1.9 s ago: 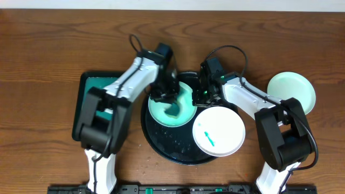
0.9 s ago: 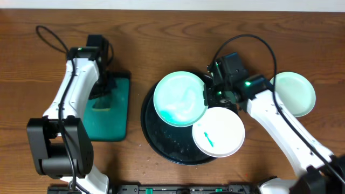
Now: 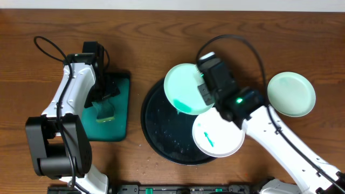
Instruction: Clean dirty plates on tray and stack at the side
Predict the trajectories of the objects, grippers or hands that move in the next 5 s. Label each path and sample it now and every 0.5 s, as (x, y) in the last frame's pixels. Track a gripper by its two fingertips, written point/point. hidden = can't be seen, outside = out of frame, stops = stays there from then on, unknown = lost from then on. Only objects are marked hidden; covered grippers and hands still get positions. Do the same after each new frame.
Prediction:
mint green plate: (190, 89) (193, 90) (188, 94) (182, 99) (200, 101) (246, 99) (292, 98) (299, 93) (288, 87) stops
mint green plate: (292, 94) (292, 94) (292, 94) (292, 94) (292, 94) (292, 94) (292, 94) (290, 92) (287, 89) (285, 86) hidden
right gripper: (201, 92)/(205, 96) (193, 84)/(198, 88) (187, 88)/(192, 91) (181, 93)/(186, 96) (201, 97)/(206, 101) (251, 101)/(255, 105) (301, 105)/(304, 110) (311, 104)/(312, 109) (296, 97)/(299, 103) (270, 95)/(278, 104) (245, 122)/(253, 128)

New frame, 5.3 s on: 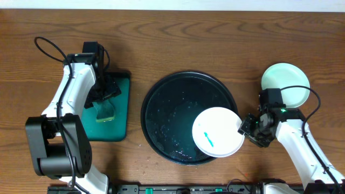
green sponge: (104, 108) (104, 108) (104, 108) (104, 108) (104, 108) (105, 109) (109, 107) (120, 103) (139, 105) (163, 112) (182, 117)
white plate: (218, 132) (217, 131) (211, 121) (196, 111) (187, 105) (187, 105) (188, 108) (189, 117) (190, 120) (192, 119) (193, 118)
left gripper: (98, 102)/(108, 100) (98, 102)/(108, 100) (98, 102)/(108, 100) (98, 103)/(108, 100) (99, 104)/(108, 101) (100, 107)/(108, 104) (105, 107)/(112, 105) (115, 103)/(123, 101) (134, 105)/(142, 103) (159, 110)/(167, 110) (179, 115)/(187, 115)
right gripper: (239, 129)/(245, 136) (234, 127)/(237, 132) (231, 124)/(234, 129) (216, 112)/(219, 117) (208, 105)/(210, 109) (208, 105)/(210, 109) (208, 108)/(210, 112) (209, 114)/(210, 119) stops

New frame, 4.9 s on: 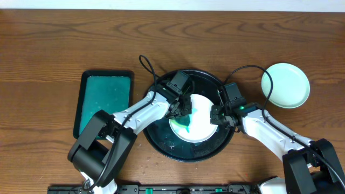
green sponge: (182, 117) (183, 119) (184, 121) (172, 116) (180, 110) (178, 107) (176, 104) (161, 103) (125, 106) (110, 107) (110, 106)
white plate: (194, 118) (190, 117) (187, 117) (187, 117) (190, 113) (192, 112) (193, 112) (194, 112) (194, 112) (188, 113) (191, 109)
round black tray: (188, 115) (187, 115) (187, 114) (187, 114) (190, 110) (192, 110) stops
left gripper: (180, 114)/(187, 115) (179, 116)/(187, 117) (179, 119)/(187, 119) (169, 113)/(176, 113) (176, 108)/(183, 107) (173, 105)/(180, 104) (170, 102)/(177, 102) (154, 101)/(161, 100) (119, 103)/(126, 101) (102, 101)/(113, 97) (106, 101)/(119, 97)

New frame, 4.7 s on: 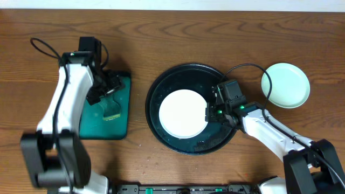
white plate: (184, 114) (196, 106) (194, 107) (196, 90) (203, 95) (211, 85) (231, 84) (238, 81) (241, 77) (231, 80) (204, 92)
left gripper: (100, 100)/(114, 94) (110, 102)/(122, 99) stops
right gripper: (205, 112)/(206, 117) (219, 111)/(220, 116) (218, 112)/(220, 116) (220, 90)/(223, 95) (224, 96)/(226, 101) (219, 90)/(224, 94) (237, 77)/(242, 81) (240, 68)/(244, 72) (241, 63)/(246, 66) (233, 69)/(237, 72) (211, 90)/(215, 93)

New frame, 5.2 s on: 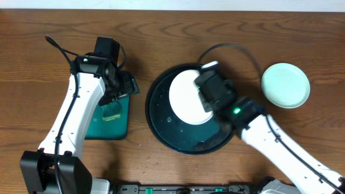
white plate: (194, 97) (230, 92) (267, 88) (286, 85) stops
left gripper: (110, 102)/(122, 99) (110, 102)/(122, 99) (110, 102)/(122, 99) (109, 101)/(122, 97) (100, 98)/(120, 95) (78, 103)/(108, 99) (63, 114)/(97, 107) (63, 117)/(97, 110) (67, 116)/(101, 110) (78, 107)/(110, 107) (83, 106)/(113, 106)
right gripper: (202, 99)/(206, 101) (239, 96)/(243, 100) (277, 94)/(280, 98) (292, 82)/(297, 88) (278, 71)/(289, 77) (267, 76)/(283, 82) (267, 79)/(283, 85) stops

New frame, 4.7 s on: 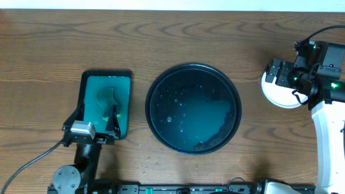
left gripper: (82, 104)/(114, 105) (83, 107)/(112, 106) (83, 109)/(111, 107) stops
right gripper: (267, 79)/(283, 85) (267, 79)/(283, 85) (267, 79)/(283, 85) (267, 79)/(283, 85) (268, 80)/(284, 85) (272, 82)/(288, 89) (278, 99)/(323, 93) (250, 111)/(289, 99) (244, 114)/(279, 102) (238, 117)/(269, 105) (232, 120)/(259, 108)

